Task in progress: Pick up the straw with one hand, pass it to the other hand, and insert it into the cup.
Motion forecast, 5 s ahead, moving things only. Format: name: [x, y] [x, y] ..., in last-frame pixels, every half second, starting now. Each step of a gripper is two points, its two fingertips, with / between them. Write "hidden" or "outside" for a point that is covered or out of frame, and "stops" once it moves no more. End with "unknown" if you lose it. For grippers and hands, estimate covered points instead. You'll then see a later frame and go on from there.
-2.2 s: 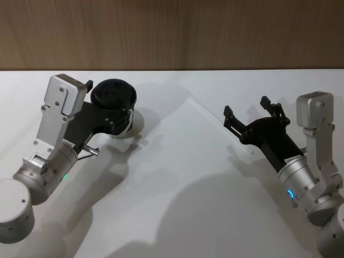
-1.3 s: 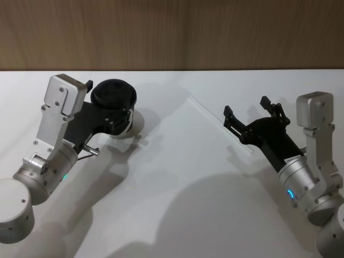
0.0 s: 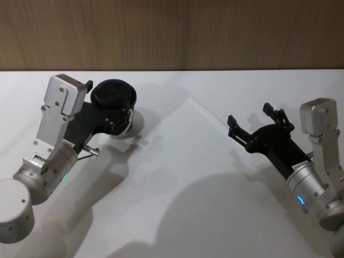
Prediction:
white straw: [220, 125] [220, 125] [220, 125] [220, 125] [220, 125] [220, 125] [220, 125] [219, 126] [219, 125] [218, 102] [208, 63]
robot's right gripper: [231, 118]/[266, 106] [226, 134]/[257, 119] [224, 138]/[253, 123] [224, 139]/[252, 125] [224, 139]/[251, 125] [222, 140]/[249, 126] [223, 140]/[244, 130] [228, 139]/[237, 135] [232, 139]/[233, 139] [234, 121]/[235, 120] [226, 82]/[227, 81]

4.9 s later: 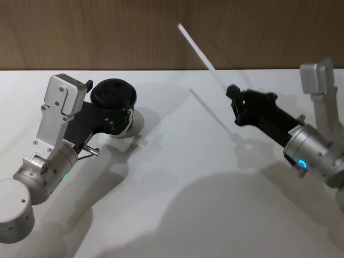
white straw: [212, 67] [189, 46] [171, 35] [157, 30] [149, 26] [141, 24] [136, 23] stops
robot's left gripper: [91, 82]/[127, 101] [91, 82]/[127, 101] [91, 82]/[127, 101] [91, 82]/[127, 101] [91, 82]/[127, 101] [91, 82]/[127, 101] [91, 82]/[127, 101] [91, 82]/[127, 101] [91, 82]/[127, 101] [92, 82]/[128, 100] [108, 66]/[142, 88]
robot's right gripper: [229, 87]/[230, 86] [205, 63]/[206, 63] [190, 54]/[191, 53] [175, 48]/[176, 47] [167, 44]/[168, 43] [158, 41]/[159, 40] [154, 40]/[155, 39] stops

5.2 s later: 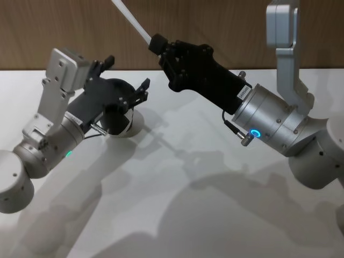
robot's left gripper: [113, 57]/[147, 80] [100, 47]/[136, 71] [88, 43]/[124, 67] [86, 37]/[120, 60] [87, 32]/[119, 51] [97, 21]/[124, 34] [104, 12]/[127, 19] [115, 7]/[134, 12] [118, 2]/[135, 6] outside outside

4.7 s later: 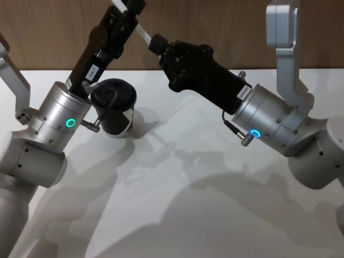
white straw: [134, 23] [134, 23] [134, 23] [133, 23] [131, 23] [120, 25] [111, 30] [104, 35] [104, 37] [109, 37] [113, 37]
robot's left gripper: outside outside outside outside outside outside/[121, 0] outside [103, 4]/[104, 5] [105, 14]/[107, 15] [112, 17]/[114, 17] [117, 21]/[118, 22]
robot's right gripper: [153, 40]/[154, 39] [153, 40]/[154, 39] [153, 40]/[154, 39] [152, 40]/[154, 39] [142, 42]/[157, 32] [135, 48]/[164, 28] stops

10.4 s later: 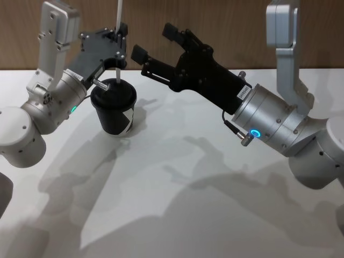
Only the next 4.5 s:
white straw: [118, 36] [120, 41] [121, 68] [120, 76] stops
robot's left gripper: [123, 26]/[124, 27] [124, 31]/[126, 32] [123, 36]/[129, 39] [106, 46]/[128, 54] [69, 60]/[110, 69] [36, 74]/[82, 78] [23, 78]/[71, 81] [19, 79]/[68, 82] stops

